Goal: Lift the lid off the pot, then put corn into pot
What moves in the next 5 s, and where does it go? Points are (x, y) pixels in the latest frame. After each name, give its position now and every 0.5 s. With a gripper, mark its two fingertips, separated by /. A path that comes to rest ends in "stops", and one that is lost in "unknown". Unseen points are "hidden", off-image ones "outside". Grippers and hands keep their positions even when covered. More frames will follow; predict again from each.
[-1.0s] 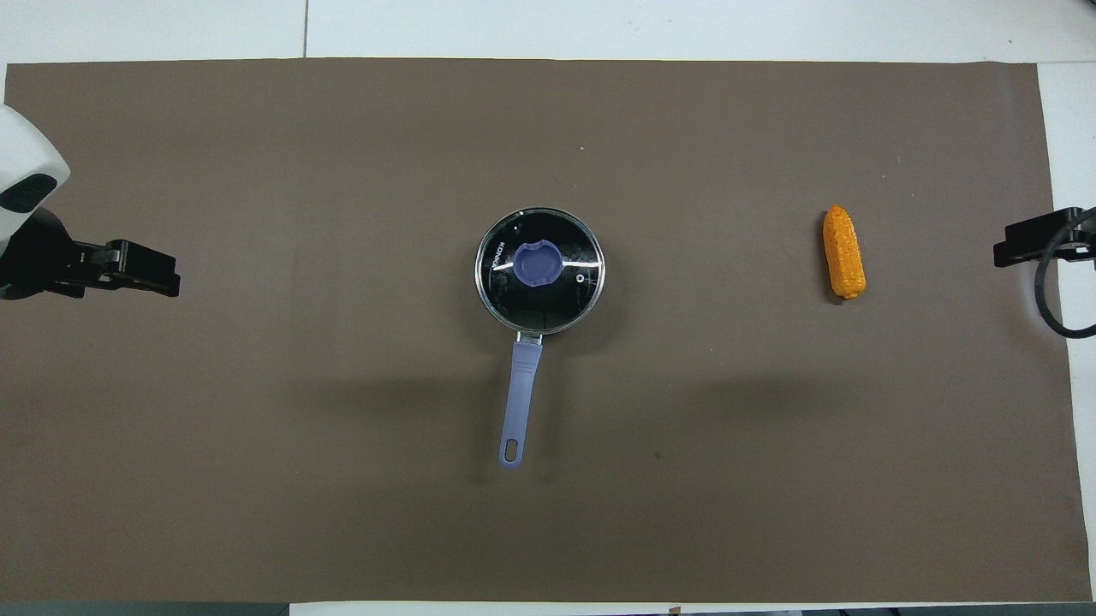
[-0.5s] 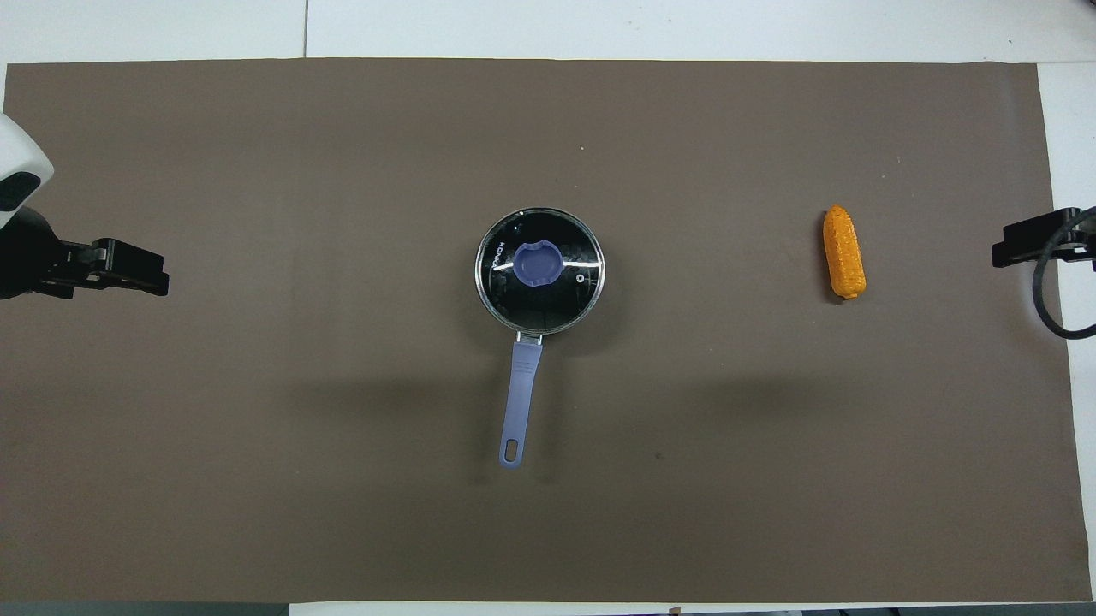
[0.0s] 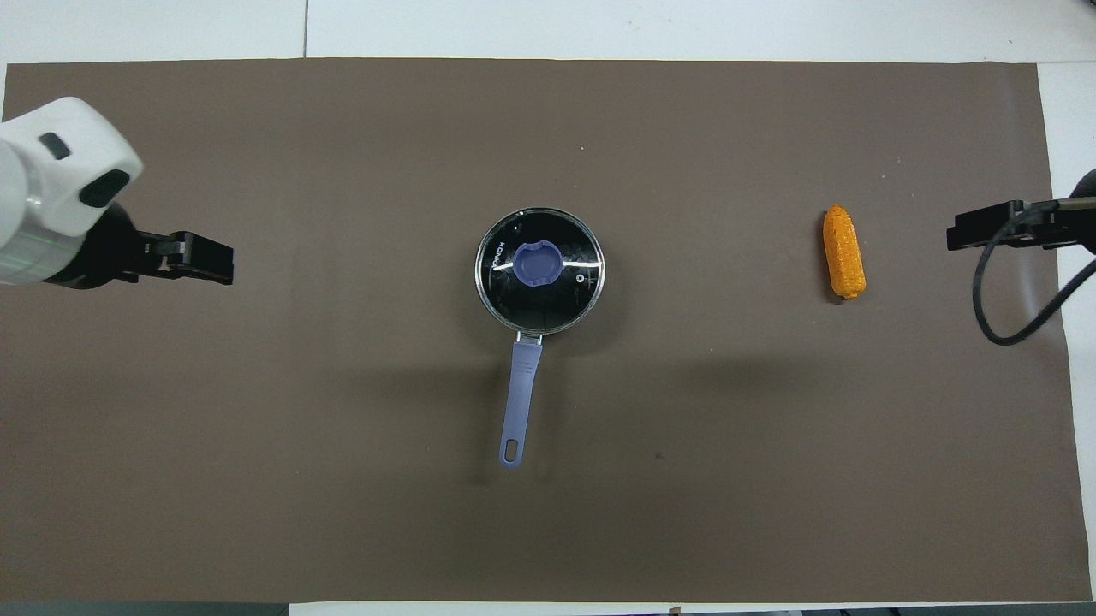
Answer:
glass lid with blue knob: (539, 270) (539, 270) (539, 270) (539, 270) (539, 270) (539, 270) (539, 270) (528, 265) (476, 242) (301, 214) (202, 224)
orange corn cob: (843, 252) (843, 252) (843, 252) (843, 252) (839, 247) (829, 240) (822, 230) (788, 225) (723, 220) (590, 243) (532, 262)
robot's left gripper: (216, 272)/(127, 271) (459, 260)/(381, 263) (559, 265)/(490, 274) (570, 260)/(501, 269) (572, 261)/(504, 270) (576, 264)/(509, 273) (560, 265)/(513, 270) (560, 264)/(513, 270) (506, 236)/(452, 245) (319, 197)/(265, 200) (185, 216)/(136, 213)
robot's right gripper: (1047, 240)/(957, 241) (915, 221)/(844, 227) (875, 251)/(813, 258) (875, 258)/(815, 265) (854, 258)/(828, 262) (844, 249)/(818, 253) (839, 237)/(813, 242) (810, 228)/(782, 234) (741, 229)/(712, 232) (576, 253)/(546, 252) (549, 264)/(522, 263)

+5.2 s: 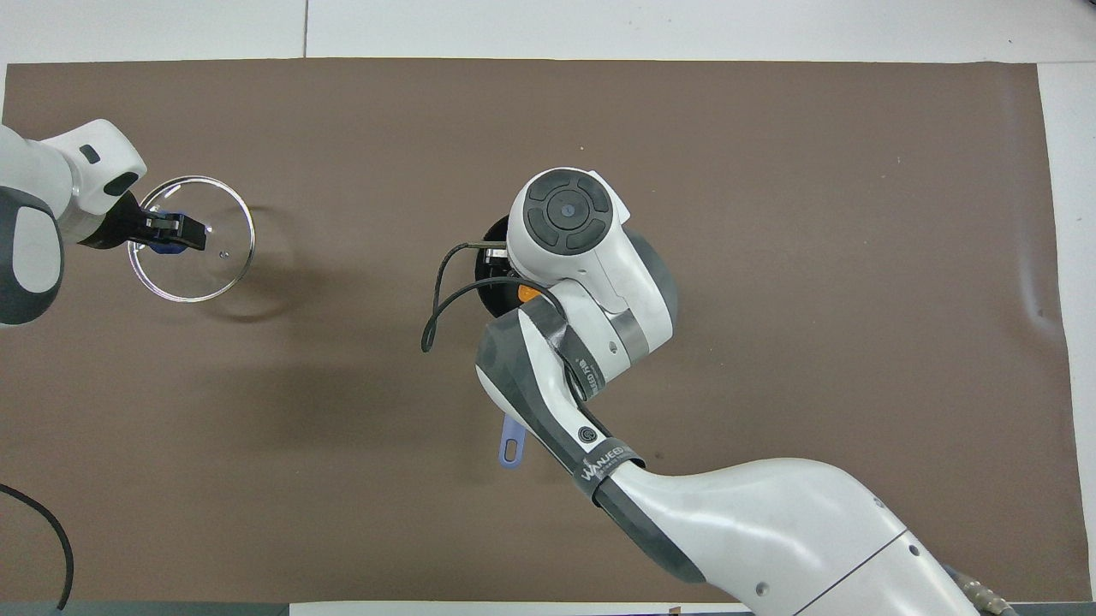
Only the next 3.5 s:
glass lid with blue knob: (192, 238) (214, 266) (221, 272) stops
robot's left gripper: (194, 239)/(147, 236) (216, 267)/(173, 264) (221, 273)/(178, 270) (215, 261)/(152, 255) (160, 233)/(82, 225) (147, 266)/(56, 266) (177, 296)/(87, 299) (160, 284)/(67, 288)
robot's right gripper: (552, 268)/(525, 265) (572, 268)/(513, 260) (794, 207)/(713, 199) (1007, 221)/(906, 219) (1044, 248)/(948, 249) (1050, 265)/(955, 266) (1061, 251)/(964, 252) (1081, 249)/(983, 247)

